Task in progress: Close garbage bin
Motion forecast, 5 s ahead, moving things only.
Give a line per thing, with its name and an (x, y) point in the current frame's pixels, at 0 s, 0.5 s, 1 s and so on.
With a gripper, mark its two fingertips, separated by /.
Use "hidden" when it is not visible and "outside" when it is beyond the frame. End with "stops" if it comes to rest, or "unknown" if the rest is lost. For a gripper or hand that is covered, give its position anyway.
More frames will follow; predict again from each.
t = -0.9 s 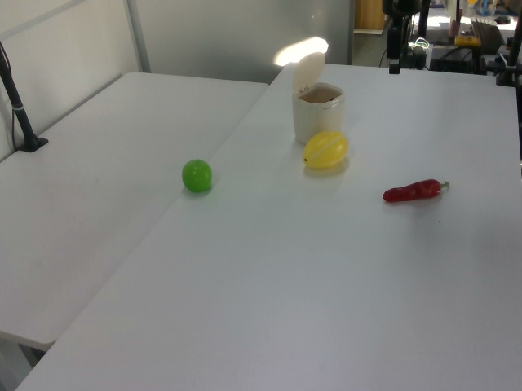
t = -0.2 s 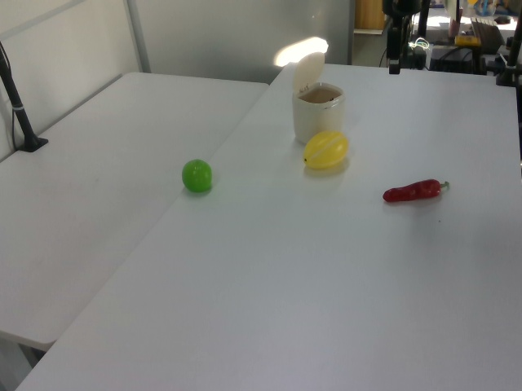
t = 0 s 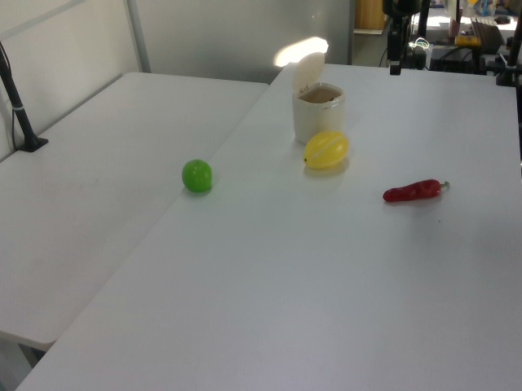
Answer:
white garbage bin lid: (308, 72) (308, 72) (308, 72) (308, 72) (308, 72) (308, 72) (308, 72) (309, 73) (312, 76) (317, 85) (318, 90)
gripper: (400, 60)/(394, 74) (397, 70)/(397, 70) (394, 55)/(394, 55) (368, 44)/(368, 44) (341, 33)/(341, 33) (321, 32)/(321, 32) (314, 45)/(314, 45) (309, 48)/(309, 48) (314, 64)/(314, 64) (319, 79)/(319, 79) (322, 91)/(322, 91)

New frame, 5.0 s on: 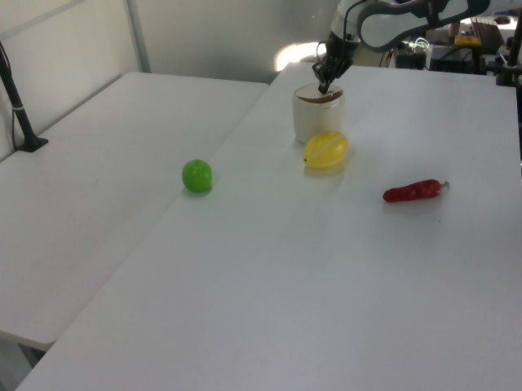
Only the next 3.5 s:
gripper: (322, 91)/(322, 91) (324, 92)/(324, 92) (326, 96)/(326, 96) (326, 96)/(326, 96) (326, 94)/(326, 95) (333, 85)/(332, 85) (367, 84)/(367, 84) (397, 70)/(392, 79)

